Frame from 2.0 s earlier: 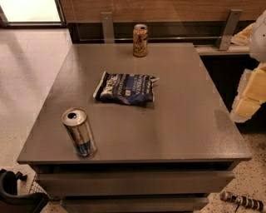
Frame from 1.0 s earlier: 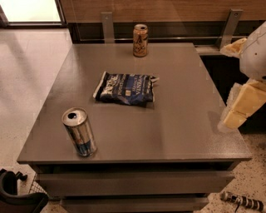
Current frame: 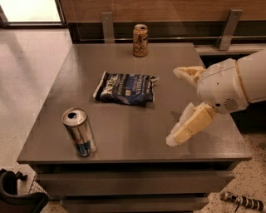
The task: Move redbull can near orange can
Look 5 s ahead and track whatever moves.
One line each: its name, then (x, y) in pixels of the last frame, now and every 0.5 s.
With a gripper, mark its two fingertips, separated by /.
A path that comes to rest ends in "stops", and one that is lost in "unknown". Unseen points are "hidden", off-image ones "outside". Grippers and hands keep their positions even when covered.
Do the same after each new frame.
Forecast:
silver and blue Red Bull can: (80, 132) (80, 132) (80, 132) (80, 132) (80, 132) (80, 132) (80, 132) (79, 132) (78, 134) (76, 136) (75, 138)
white gripper with yellow fingers: (175, 71)/(169, 142) (164, 81)/(150, 150) (159, 84)/(143, 152) (151, 84)/(135, 152) (130, 84)/(116, 153) (117, 86)/(102, 156) (110, 96)/(93, 166) (100, 105)/(84, 168) (85, 116)/(73, 157) (75, 123)/(65, 150) (74, 124)/(64, 149)

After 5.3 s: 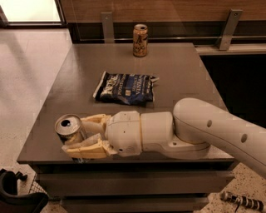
silver and blue Red Bull can: (74, 139) (94, 115) (113, 91) (133, 66) (153, 41) (168, 25) (171, 29) (171, 39) (166, 51) stops
white gripper with yellow fingers: (73, 124)/(63, 149) (93, 101)/(84, 122) (113, 78)/(104, 95) (133, 56)/(124, 68) (152, 33)/(144, 42) (167, 18)/(159, 24) (170, 23)/(162, 28) (170, 33)/(163, 39) (166, 45)/(159, 52) (165, 46)/(158, 52) (167, 43)/(155, 54)

